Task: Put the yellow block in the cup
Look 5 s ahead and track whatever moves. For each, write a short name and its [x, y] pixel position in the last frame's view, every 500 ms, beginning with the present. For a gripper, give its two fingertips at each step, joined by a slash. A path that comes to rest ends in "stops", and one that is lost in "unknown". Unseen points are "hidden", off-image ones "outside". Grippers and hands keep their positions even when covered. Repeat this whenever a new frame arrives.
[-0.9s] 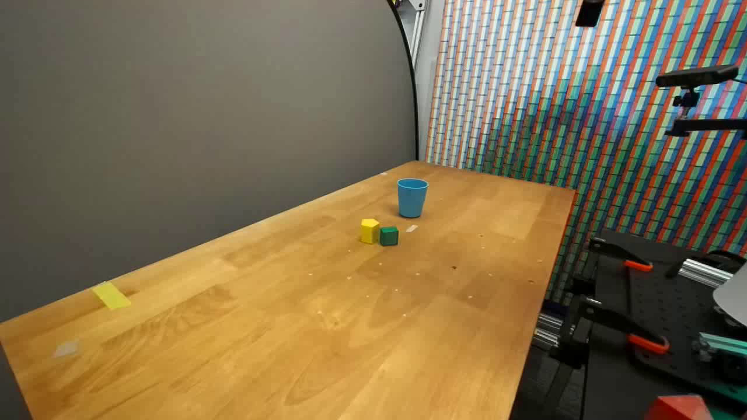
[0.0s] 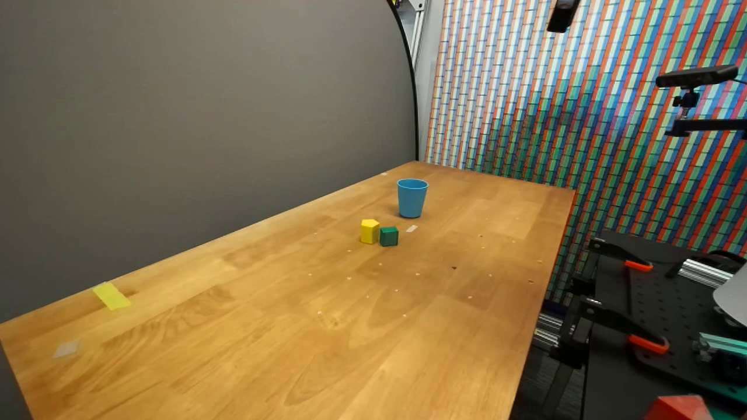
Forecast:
yellow block: [370, 231] [370, 231] [370, 231] [370, 231] [370, 231] [369, 232] [372, 194] [392, 146] [413, 139] [414, 162] hidden
gripper: [559, 26]/[553, 33] [458, 93]/[443, 99] [404, 153]/[387, 162] [386, 188]/[369, 201] [380, 207]/[363, 222] [375, 226]/[361, 239] [377, 206]/[367, 212] [400, 125]/[388, 131] [425, 138]/[413, 144] [423, 158]/[410, 164] [417, 165]/[393, 173]

